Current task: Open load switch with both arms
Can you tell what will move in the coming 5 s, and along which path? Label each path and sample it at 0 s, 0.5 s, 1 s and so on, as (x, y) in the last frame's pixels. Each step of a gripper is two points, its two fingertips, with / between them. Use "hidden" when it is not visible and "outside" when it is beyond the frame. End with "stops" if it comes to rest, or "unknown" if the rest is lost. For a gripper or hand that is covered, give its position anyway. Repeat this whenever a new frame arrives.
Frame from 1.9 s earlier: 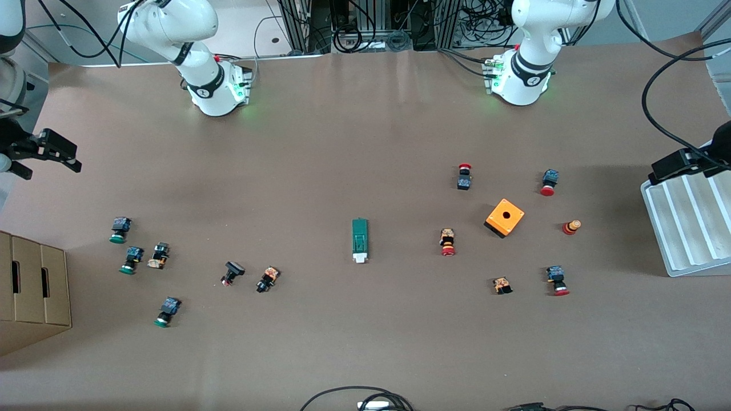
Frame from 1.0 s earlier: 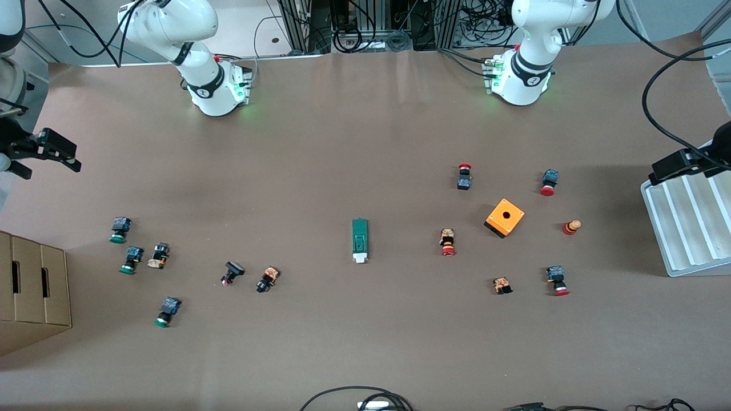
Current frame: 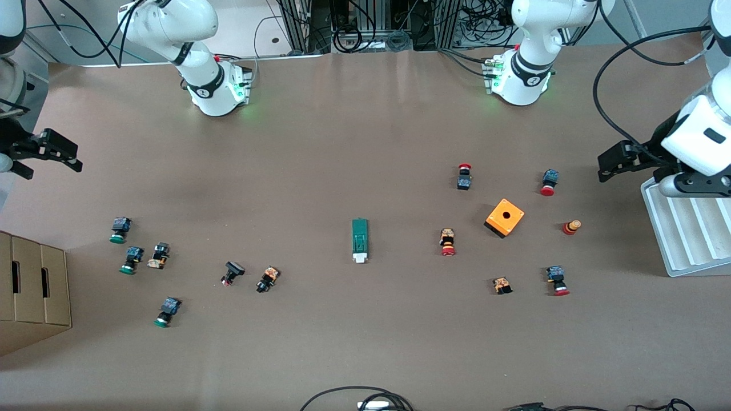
robot's left gripper: (602, 178)/(653, 178) (589, 181)/(640, 182) (559, 183)/(614, 187) (484, 161)/(536, 157) (428, 147)/(476, 135) (371, 127)/(414, 113) (333, 142)/(370, 128) (325, 167)/(359, 156) (326, 186)/(358, 176) (323, 197)/(354, 190) (336, 219)/(365, 214)
robot's right gripper: (35, 176)/(80, 169) (36, 176)/(80, 169) (36, 176)/(80, 169) (35, 175)/(78, 169) (46, 180)/(86, 174) (87, 195)/(124, 196) (149, 216)/(182, 228) (176, 227)/(203, 250) (218, 233)/(237, 264) (280, 243)/(290, 279) (311, 255)/(314, 292)

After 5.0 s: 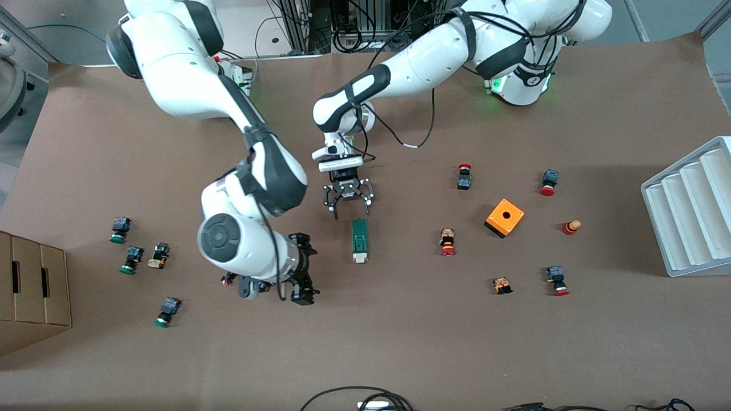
robot's left gripper: (337, 221)/(366, 216) (340, 231)/(369, 227) (341, 231)/(369, 227) (345, 234)/(373, 230) (345, 234)/(373, 230) (345, 235)/(373, 231) (347, 236)/(372, 232) stops
robot's right gripper: (314, 256)/(316, 292) (336, 248)/(333, 284) (339, 256)/(335, 291) (355, 258)/(351, 290) (360, 255)/(355, 282) (355, 255)/(348, 282) (363, 249)/(357, 274) (360, 253)/(355, 275) (361, 256)/(356, 276) (364, 254)/(359, 274) (367, 253)/(362, 269)

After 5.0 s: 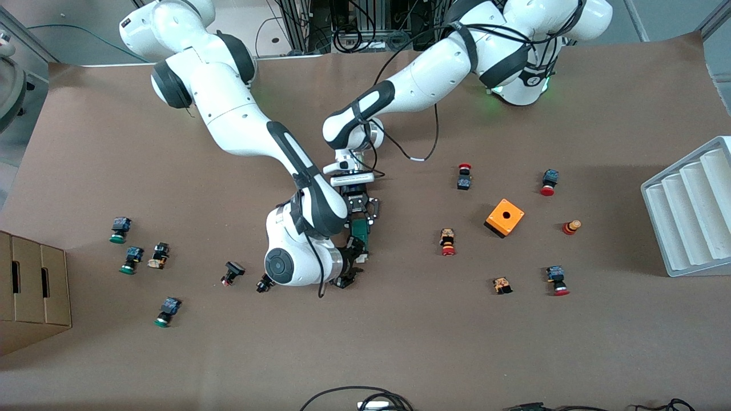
robot's right gripper: (367, 253)/(362, 270) (368, 251)/(364, 267) (368, 251)/(363, 265) (366, 254)/(363, 265) (365, 258)/(363, 264) (365, 258)/(363, 264) (365, 258)/(363, 263) (365, 257)/(363, 263) (364, 252)/(363, 258) (364, 242)/(363, 248) (364, 240)/(363, 246)

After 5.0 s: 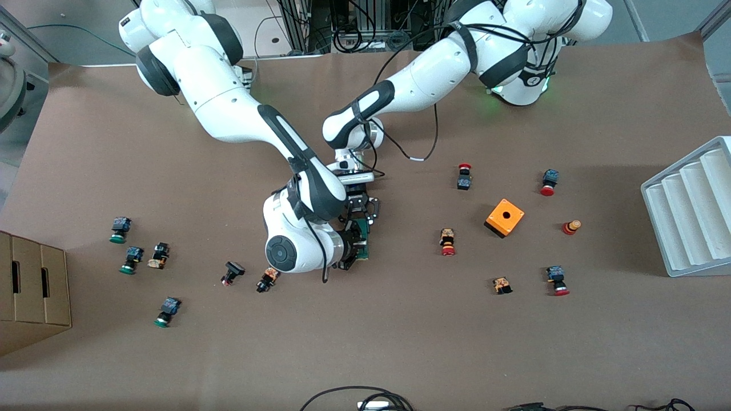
robot's right gripper: (364, 240)/(363, 246) (364, 239)/(363, 246) (365, 237)/(364, 243) (364, 236)/(363, 242) (364, 228)/(364, 234) (364, 226)/(363, 232) stops

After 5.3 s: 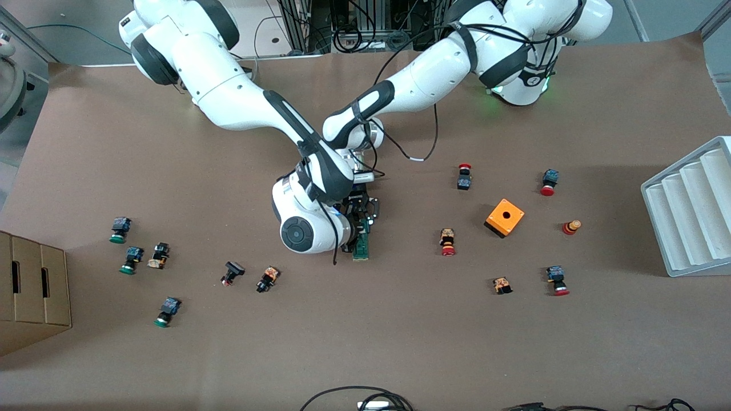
robot's left gripper: (352, 238)/(368, 235) (352, 238)/(368, 235) (352, 238)/(368, 235) (352, 238)/(368, 235) (352, 238)/(368, 235) (351, 237)/(370, 234) (347, 233)/(375, 228) (345, 226)/(374, 218) (340, 209)/(369, 199) (338, 199)/(369, 190) (347, 192)/(379, 185)
robot's right gripper: (362, 226)/(362, 230) (361, 227)/(361, 229) (361, 228)/(361, 228) (361, 227)/(361, 228) (360, 227)/(360, 229) (337, 226)/(336, 252) (271, 229)/(282, 262) (190, 226)/(213, 251) (95, 209)/(129, 217) (49, 188)/(89, 187) (42, 189)/(86, 186)

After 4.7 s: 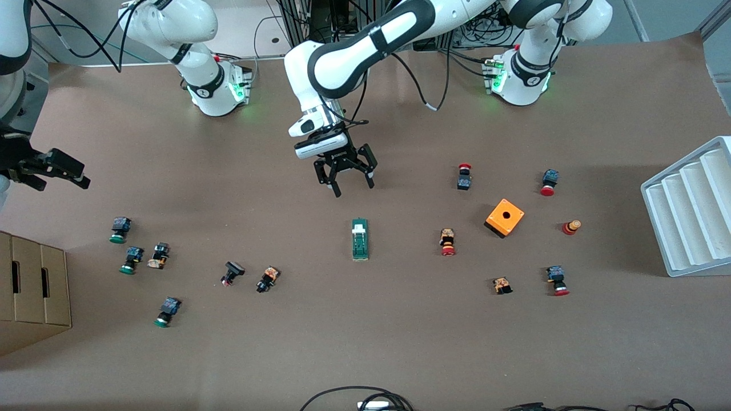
robot's left gripper: (340, 198)/(371, 189) (352, 189)/(385, 183) (384, 181)/(425, 177) (440, 177)/(491, 174) (496, 190)/(551, 187) (591, 199)/(644, 191) (674, 190)/(720, 177) (657, 195)/(700, 183) (649, 204)/(691, 193) (665, 179)/(712, 174) (660, 176)/(708, 171)

